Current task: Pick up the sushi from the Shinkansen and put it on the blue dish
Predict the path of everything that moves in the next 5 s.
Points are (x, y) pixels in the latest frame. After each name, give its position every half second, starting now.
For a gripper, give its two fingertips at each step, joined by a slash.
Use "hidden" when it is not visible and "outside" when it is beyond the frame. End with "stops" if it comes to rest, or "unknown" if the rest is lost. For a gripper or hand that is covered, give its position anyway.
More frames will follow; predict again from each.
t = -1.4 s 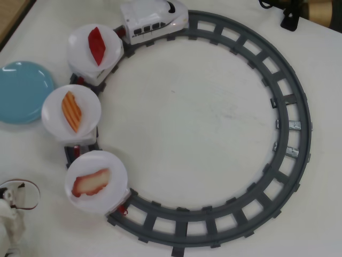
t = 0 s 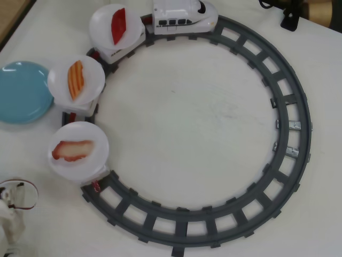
red and white octopus sushi: (73, 150) (70, 138) (67, 126) (66, 113) (66, 102) (67, 90) (66, 79) (43, 72) (10, 80) (12, 90) (13, 89)
orange salmon sushi: (75, 80) (80, 70) (85, 60) (91, 50) (97, 42) (105, 34) (113, 27) (122, 20) (132, 14) (142, 10) (152, 7)
red tuna sushi: (119, 26) (128, 20) (137, 15) (147, 11) (156, 8) (167, 6) (177, 5) (188, 5) (200, 5) (211, 8) (221, 10)
white toy Shinkansen locomotive: (184, 16) (194, 17) (204, 18) (214, 20) (223, 22) (233, 25) (242, 30) (251, 35) (260, 41) (268, 49) (274, 56)
white train car with plate: (117, 32) (126, 27) (135, 21) (145, 17) (155, 13) (165, 11) (176, 9) (187, 9) (198, 10) (209, 12) (219, 16)
white train car with plate: (76, 85) (82, 75) (87, 65) (93, 57) (100, 49) (107, 41) (115, 34) (125, 28) (135, 22) (145, 18) (155, 15)
white train car with plate: (79, 153) (76, 141) (73, 130) (72, 119) (71, 108) (73, 98) (76, 87) (80, 77) (86, 67) (93, 58) (100, 50)
white robot gripper: (15, 242)/(22, 230) (9, 217)/(14, 202) (2, 192)/(5, 174) (7, 154)/(13, 126) (21, 122)/(26, 92) (43, 100)/(48, 75) (52, 89)/(55, 68) (35, 83)/(36, 65) (3, 92)/(3, 72) (4, 101)/(5, 79) (2, 101)/(3, 75)

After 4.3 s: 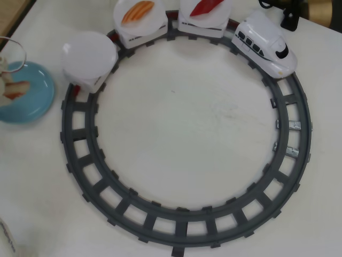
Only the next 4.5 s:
orange salmon sushi: (138, 11) (148, 9) (158, 6) (168, 3) (180, 2) (190, 2) (201, 3) (212, 5) (223, 7) (234, 11)
red tuna sushi: (207, 6) (217, 9) (227, 12) (238, 15) (247, 20) (256, 25) (265, 31) (273, 39) (280, 47) (287, 56)
white toy Shinkansen locomotive: (265, 46) (272, 53) (278, 61) (284, 69) (289, 79) (294, 89) (297, 100) (300, 110) (301, 121) (302, 133)
white train car with plate: (205, 11) (215, 14) (225, 18) (235, 22) (244, 27) (253, 32) (262, 38) (270, 46) (277, 54) (284, 62)
white train car with plate: (141, 19) (151, 16) (161, 14) (171, 11) (182, 9) (192, 9) (202, 11) (212, 13) (223, 16) (233, 20)
white train car with plate: (90, 62) (97, 53) (104, 45) (111, 37) (120, 30) (129, 25) (139, 20) (148, 16) (158, 12) (169, 10)
white robot gripper: (5, 101)/(5, 81) (3, 101)/(3, 77) (1, 101)/(2, 73) (0, 101)/(0, 70) outside outside outside outside (3, 241)/(10, 230) (3, 242)/(10, 231)

